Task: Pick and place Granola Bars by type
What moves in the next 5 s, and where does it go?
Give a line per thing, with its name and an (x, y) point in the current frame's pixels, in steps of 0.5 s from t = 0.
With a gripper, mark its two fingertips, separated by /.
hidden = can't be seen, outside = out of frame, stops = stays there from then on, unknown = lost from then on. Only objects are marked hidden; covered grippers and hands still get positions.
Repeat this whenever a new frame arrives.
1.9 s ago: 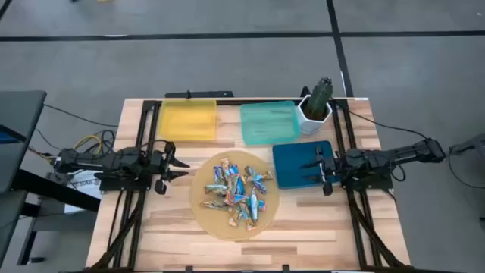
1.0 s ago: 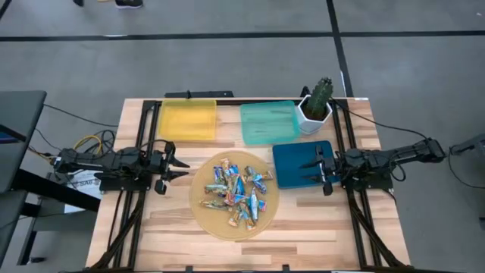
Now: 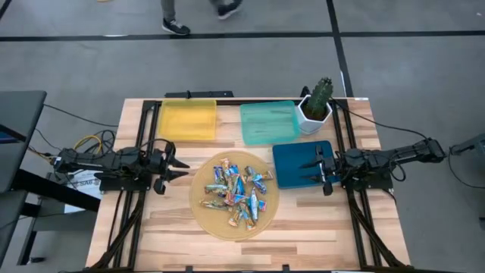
green and red granola bar: (217, 189) (217, 189) (217, 189) (217, 189) (217, 189) (217, 189) (217, 189) (217, 189) (218, 188) (222, 187) (221, 164)
left gripper: (190, 167)/(189, 173) (192, 161)/(191, 167) (196, 158)/(196, 165) (210, 169)/(208, 179) (224, 180)/(220, 194) (228, 178)/(225, 194) (229, 178)/(226, 193) (230, 178)/(227, 193) (230, 179)/(225, 190) (226, 177)/(221, 187) (216, 155)/(215, 165)

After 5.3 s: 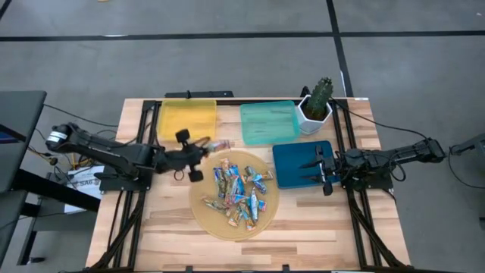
green and red granola bar: (219, 146) (205, 118) (195, 108) (182, 104) (173, 110) (174, 118) (174, 120) (174, 121) hidden (174, 123) (174, 123)
left gripper: (210, 139)/(211, 149) (193, 109)/(200, 123) (184, 97)/(191, 114) (174, 93)/(181, 108) (168, 101)/(175, 110) (169, 111)/(178, 115) (168, 112)/(180, 116) (170, 110)/(183, 115) (181, 117)/(193, 126) (197, 140)/(205, 154) (208, 159)/(211, 175)

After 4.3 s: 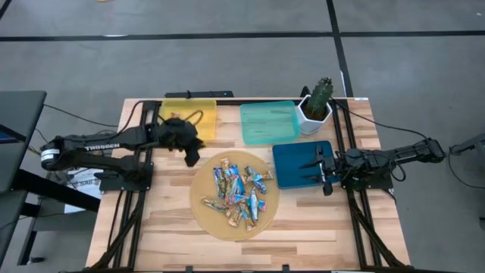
silver and orange granola bar: (231, 190) (231, 190) (231, 190) (231, 190) (231, 190) (231, 190) (232, 190) (233, 190) (233, 190) (239, 189) (242, 174)
blue and orange granola bar: (246, 215) (246, 215) (246, 215) (246, 215) (246, 215) (246, 215) (246, 215) (246, 215) (246, 215) (248, 224) (249, 227)
left gripper: (193, 133)/(203, 145) (204, 151)/(209, 167) (214, 170)/(215, 189) (225, 179)/(224, 199) (226, 180)/(232, 189) (226, 182)/(236, 188) (227, 186)/(237, 192) (229, 187)/(237, 192) (230, 187)/(236, 192) (235, 185)/(241, 190) (236, 169)/(242, 174)

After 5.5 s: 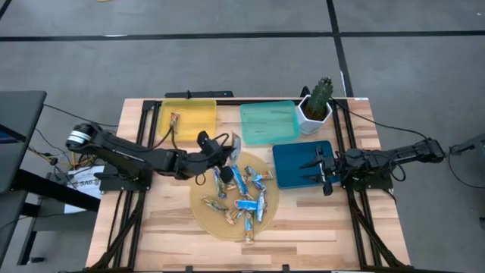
silver and orange granola bar: (234, 148) (233, 144) (219, 123) (200, 114) (190, 115) (189, 117) (187, 120) stops
left gripper: (230, 146)/(235, 150) (230, 143)/(234, 147) (215, 121)/(220, 125) (196, 111)/(202, 115) (187, 112)/(194, 116) (184, 114)/(193, 118) (182, 116)/(193, 120) (191, 124)/(199, 130) (207, 135)/(211, 146) (224, 147)/(222, 162) (233, 171)/(225, 186)

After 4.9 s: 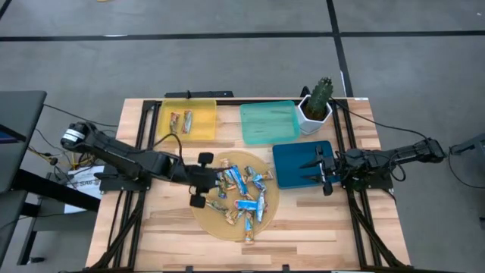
bright blue granola bar: (251, 205) (251, 205) (251, 205) (251, 205) (251, 205) (251, 205) (251, 205) (252, 205) (249, 195) (240, 169) (231, 144)
blue and silver granola bar: (261, 206) (261, 206) (261, 206) (261, 206) (261, 206) (261, 207) (261, 207) (264, 207) (267, 207) (270, 206) (272, 205)
left gripper: (231, 168)/(224, 183) (240, 184)/(230, 200) (258, 191)/(249, 206) (263, 197)/(252, 211) (265, 197)/(252, 211) (265, 196)/(252, 210) (265, 195)/(252, 209) (265, 194)/(252, 208) (260, 184)/(249, 198) (245, 162)/(241, 173) (231, 139)/(232, 148)

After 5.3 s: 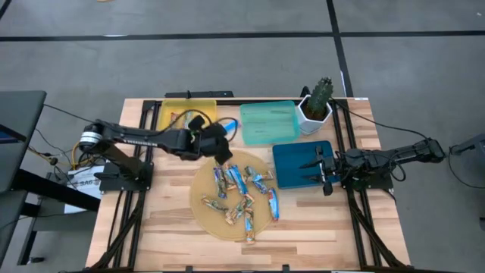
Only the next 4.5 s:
bright blue granola bar: (225, 129) (212, 125) (199, 121) (189, 118) (192, 120) stops
left gripper: (223, 126)/(227, 133) (210, 122)/(215, 128) (196, 118)/(202, 123) (186, 114)/(193, 119) (186, 114)/(197, 121) (192, 117)/(203, 126) (216, 138)/(219, 149) (221, 168)/(217, 189) (220, 183)/(212, 202) (225, 192)/(214, 208)

